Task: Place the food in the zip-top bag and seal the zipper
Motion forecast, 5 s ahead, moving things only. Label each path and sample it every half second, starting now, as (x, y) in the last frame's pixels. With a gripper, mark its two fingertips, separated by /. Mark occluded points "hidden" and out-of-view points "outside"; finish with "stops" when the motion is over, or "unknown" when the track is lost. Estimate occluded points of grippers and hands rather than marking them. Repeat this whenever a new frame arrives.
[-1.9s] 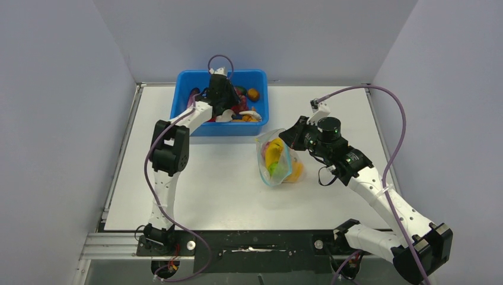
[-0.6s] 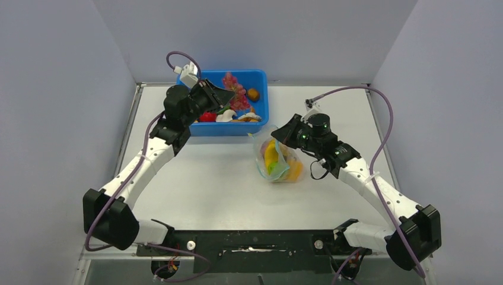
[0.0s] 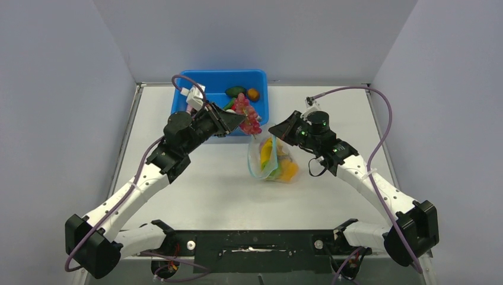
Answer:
clear zip-top bag: (272, 158) (270, 159) (269, 158) (272, 159) (274, 156) (274, 155) (273, 155) (275, 154) (261, 152) (247, 151) (230, 155)
bunch of red grapes: (248, 115) (256, 138) (261, 146) (265, 152) (268, 157) (265, 161) (263, 162) (265, 162) (251, 157) (237, 155) (220, 162)
robot's left gripper: (243, 116)/(245, 116) (252, 138)/(254, 138) (255, 147)/(258, 147) (264, 155)/(266, 156) (267, 164)/(270, 166) (254, 155)/(264, 158) (239, 151)/(252, 152) (245, 158)/(257, 159) (249, 157)/(250, 157) (224, 146)/(225, 146) (204, 152)/(206, 152)
robot's right gripper: (270, 130)/(271, 130) (269, 130)/(270, 131) (269, 130)/(270, 131) (269, 130)/(270, 131) (269, 130)/(270, 131) (268, 130)/(269, 131) (273, 130)/(274, 130) (273, 130)/(275, 130) (273, 129)/(274, 130) (264, 114)/(273, 115) (255, 96)/(265, 96)

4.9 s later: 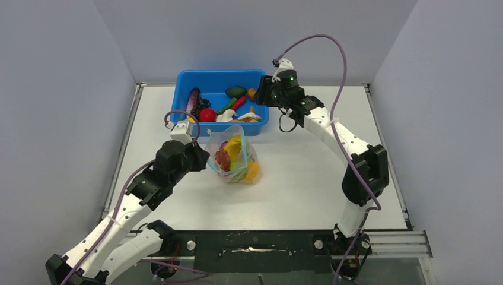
clear zip-top bag: (233, 154) (212, 158) (209, 161) stops
bunch of red grapes: (222, 160) (204, 174) (200, 176) (199, 176) (198, 177) (198, 177) (198, 177) (198, 177) (198, 177) (199, 178) (201, 180)
blue plastic bin of toy food: (220, 102) (220, 102) (220, 102) (225, 102) (232, 102) (238, 102) (242, 102) (244, 102) stops
robot's left gripper: (207, 153)/(208, 153) (192, 153)/(193, 153) (188, 157)/(189, 157) (187, 157)/(188, 157) (186, 156)/(187, 156) (185, 156)/(186, 157) (185, 156)/(186, 157) (184, 156)/(185, 157) (183, 156)/(184, 157) (185, 157)/(186, 157) (193, 159)/(194, 159)
robot's right gripper: (255, 97)/(266, 97) (250, 92)/(260, 91) (245, 90)/(257, 87) (248, 92)/(260, 88) (257, 105)/(270, 101) (259, 99)/(273, 92) (263, 96)/(278, 89) (267, 98)/(279, 92) (266, 97)/(275, 91) (263, 82)/(274, 78) (263, 94)/(274, 91)

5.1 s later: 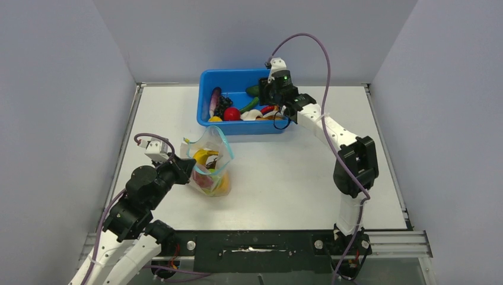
clear zip-top bag: (208, 161) (209, 162) (209, 163) (209, 163) (209, 163) (209, 164) (210, 164) (210, 164) (216, 162) (236, 161) (243, 165)
bunch of red grapes: (202, 180) (202, 181) (202, 182) (202, 182) (202, 182) (202, 182) (202, 182) (203, 181) (210, 179) (227, 179) (235, 183)
small round orange-brown fruit: hidden (238, 106) (226, 119) (219, 132) (215, 142) (211, 151) (205, 159) (205, 161) (212, 160) (229, 162) (234, 166)
robot's left gripper: (194, 159)/(195, 159) (195, 160)/(196, 159) (195, 160)/(196, 160) (195, 161)/(196, 161) (195, 161)/(196, 161) (194, 161)/(195, 160) (194, 161)/(195, 160) (197, 160)/(198, 159) (202, 157)/(203, 157) (206, 161)/(216, 170) (214, 162)/(222, 175)
robot's right gripper: (260, 97)/(271, 95) (236, 111)/(248, 107) (225, 126)/(234, 121) (216, 138)/(223, 133) (212, 146)/(220, 142) (211, 149)/(222, 143) (219, 150)/(231, 144) (225, 156)/(235, 150) (234, 151)/(235, 150) (258, 149)/(259, 148) (263, 151)/(265, 150)

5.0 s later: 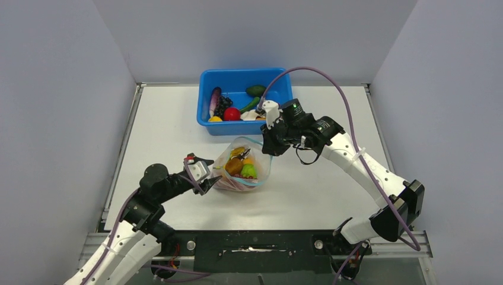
clear zip-top bag: (243, 165) (245, 167) (246, 169) (244, 170) (244, 172) (244, 172) (244, 172) (244, 173) (244, 183) (247, 188) (247, 188)
bunch of red grapes: (235, 183) (239, 182) (241, 182) (239, 185) (239, 188) (239, 188) (238, 189) (239, 190) (247, 193) (251, 197) (251, 197)
small round orange-brown fruit: (234, 166) (235, 167) (236, 169) (235, 172) hidden hidden hidden hidden (244, 180) stops
robot's left gripper: (214, 162)/(222, 175) (220, 169)/(220, 170) (223, 173)/(223, 175) (225, 176)/(225, 177) (225, 177)/(225, 178) (225, 177)/(225, 178) (224, 177)/(225, 178) (225, 176)/(225, 178) (225, 175)/(225, 177) (226, 170)/(229, 179) (230, 169)/(233, 178)
robot's right gripper: (263, 151)/(265, 150) (259, 151)/(266, 146) (245, 156)/(249, 144) (231, 180)/(230, 170) (223, 183)/(222, 175) (221, 181)/(220, 176) (221, 178)/(221, 175) (226, 177)/(226, 173) (239, 172)/(239, 169) (244, 172)/(244, 169) (243, 174)/(243, 170)

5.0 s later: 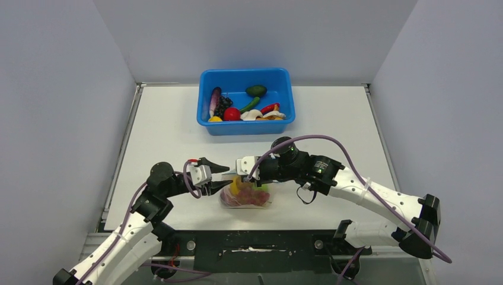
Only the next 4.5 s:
clear zip-top bag: (247, 188) (247, 188) (247, 184) (244, 180) (244, 181) (243, 184) (246, 184) (249, 171) (250, 166) (250, 166)
bunch of red grapes: (251, 197) (251, 197) (248, 191) (240, 186) (240, 187) (239, 190) (244, 186) (244, 167) (240, 160) (240, 160)
small round orange-brown fruit: (246, 183) (246, 183) (244, 177) (238, 171) (238, 172) (237, 176) (241, 179) hidden hidden hidden
robot's left gripper: (230, 169)/(233, 179) (230, 172)/(230, 173) (220, 166)/(221, 167) (209, 159)/(210, 160) (206, 159)/(207, 161) (205, 164)/(206, 166) (213, 165)/(214, 166) (209, 151)/(216, 155) (191, 138)/(210, 142) (183, 134)/(203, 134)
robot's right gripper: (243, 173)/(243, 170) (241, 173)/(241, 170) (252, 167)/(253, 164) (266, 167)/(267, 163) (281, 168)/(282, 164) (281, 177)/(282, 173) (279, 158)/(281, 155) (274, 145)/(285, 134) (280, 136)/(303, 129) (300, 133)/(326, 138)

